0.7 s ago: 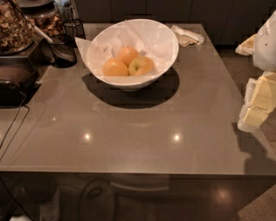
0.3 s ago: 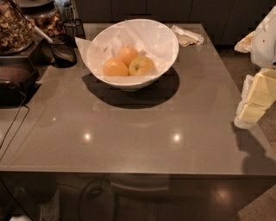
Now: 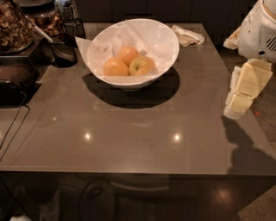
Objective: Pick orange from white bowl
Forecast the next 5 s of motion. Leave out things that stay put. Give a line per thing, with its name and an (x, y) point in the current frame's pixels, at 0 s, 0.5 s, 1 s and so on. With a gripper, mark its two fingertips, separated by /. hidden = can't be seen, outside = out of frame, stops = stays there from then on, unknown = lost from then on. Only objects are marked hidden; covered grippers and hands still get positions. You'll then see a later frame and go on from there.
robot gripper: (232, 116)/(225, 44) (223, 109)/(216, 42) (212, 99)/(208, 39) (196, 83)/(196, 35) (172, 57)/(173, 28) (167, 52)/(169, 26) (151, 47)/(157, 21) (142, 50)/(150, 26) (138, 56)/(147, 33) (136, 61)/(145, 38) (134, 64)/(143, 40)

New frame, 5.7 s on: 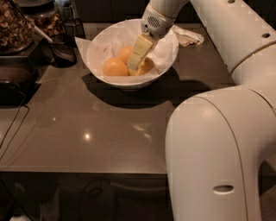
yellow-green apple: (141, 68) (141, 68) (141, 68) (141, 68) (141, 68) (140, 70) (140, 71) (140, 70) (141, 65) (141, 62) (132, 61)
robot gripper: (132, 68)/(141, 44) (130, 70)/(140, 46) (129, 73)/(139, 47) (128, 77)/(138, 53) (128, 80)/(138, 56) (133, 81)/(140, 59) (133, 81)/(141, 62) (133, 79)/(141, 62) (135, 75)/(144, 58) (135, 73)/(144, 55) (127, 72)/(136, 53)

